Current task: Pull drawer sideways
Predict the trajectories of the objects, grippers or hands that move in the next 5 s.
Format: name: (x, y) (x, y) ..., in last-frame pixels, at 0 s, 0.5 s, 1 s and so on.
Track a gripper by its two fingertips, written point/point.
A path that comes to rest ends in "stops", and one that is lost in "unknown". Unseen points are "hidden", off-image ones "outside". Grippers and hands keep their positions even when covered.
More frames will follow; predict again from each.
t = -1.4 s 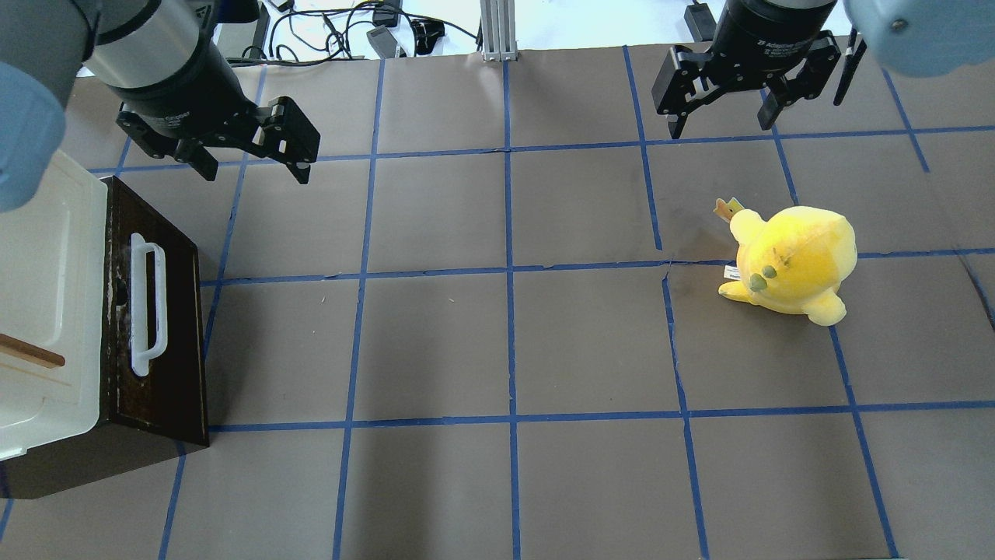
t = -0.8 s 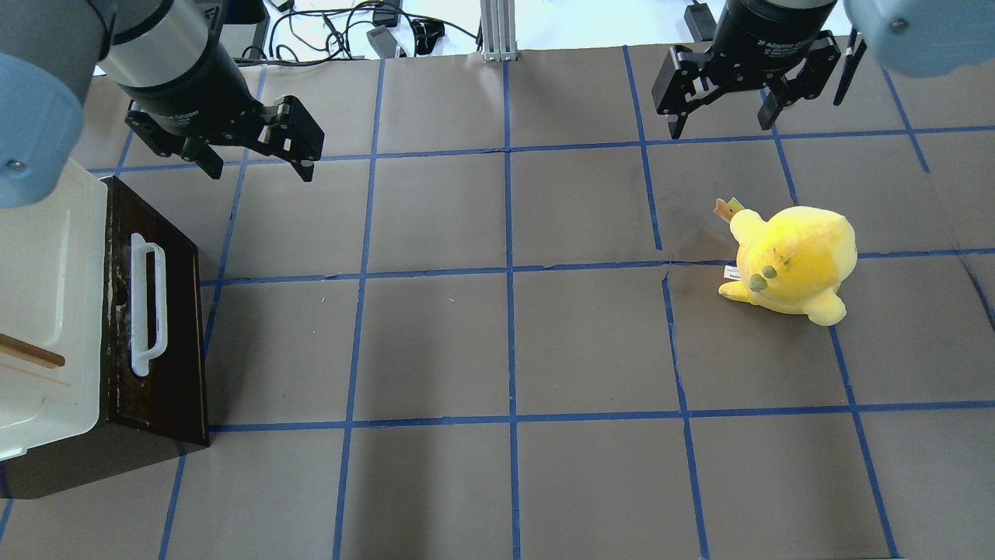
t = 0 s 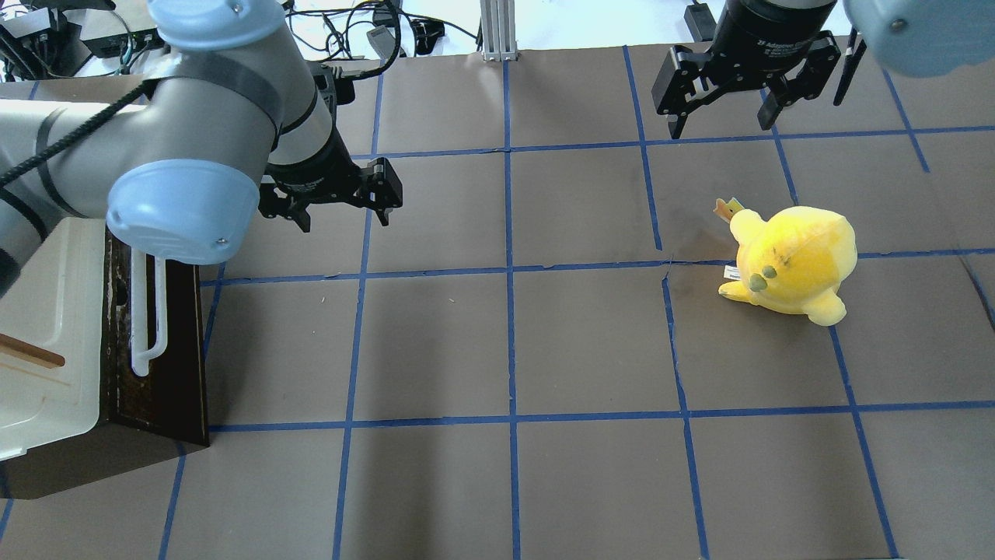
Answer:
robot's left gripper: (313, 225)/(383, 219) (291, 283)/(360, 276) (228, 321)/(297, 327) (174, 312)/(240, 331) (149, 301)/(213, 325) (140, 296)/(201, 319) (139, 295)/(194, 317) (139, 292)/(190, 312) (137, 294)/(183, 311) (139, 296)/(177, 311) (143, 299)/(173, 310)

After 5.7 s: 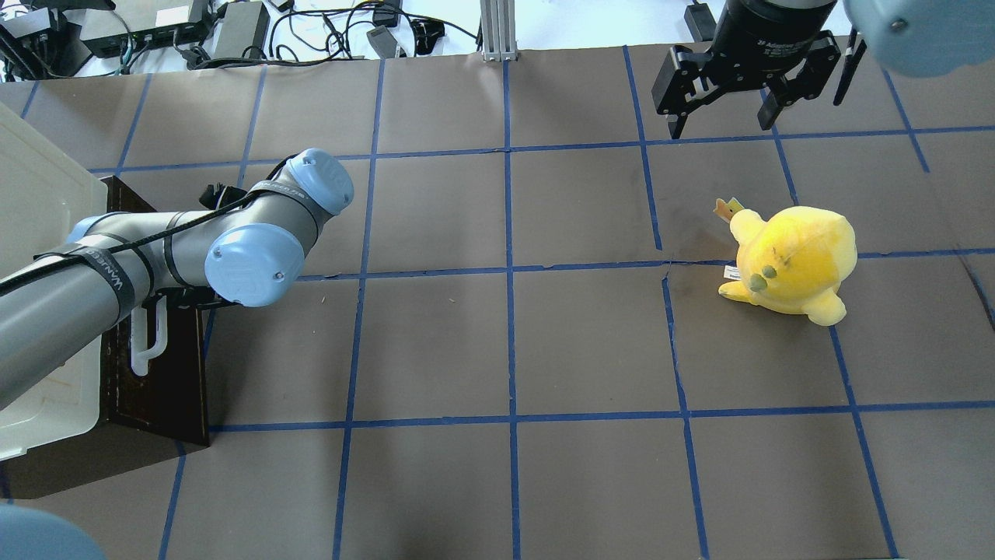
dark wooden drawer with white handle: (87, 316) (87, 316) (90, 315) (95, 314) (109, 311) (131, 307) (143, 304) (149, 303) (157, 302) stops
robot's left gripper: (151, 302)/(166, 308) (151, 301)/(166, 307) (154, 299)/(168, 305) (157, 298)/(171, 305) (175, 287)/(189, 293) (199, 286)/(213, 292) (212, 289)/(225, 296) (214, 285)/(228, 291) (224, 279)/(238, 286) (226, 279)/(240, 286) (219, 273)/(250, 288)

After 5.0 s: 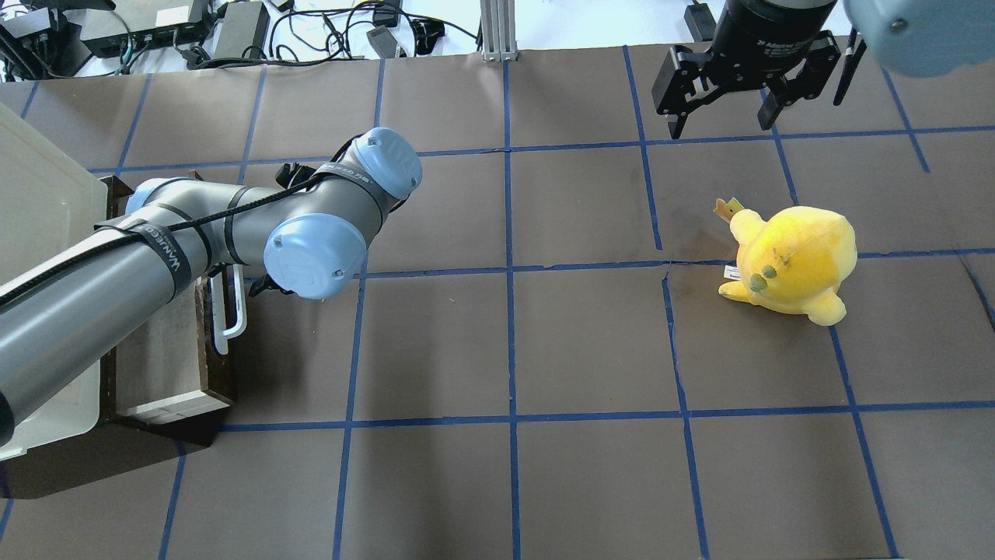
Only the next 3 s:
robot's left gripper: (219, 273)/(250, 288) (253, 253)/(290, 271) (313, 244)/(355, 257) (289, 218)/(340, 223) (251, 185)/(305, 182) (213, 172)/(276, 164) (188, 168)/(273, 162)

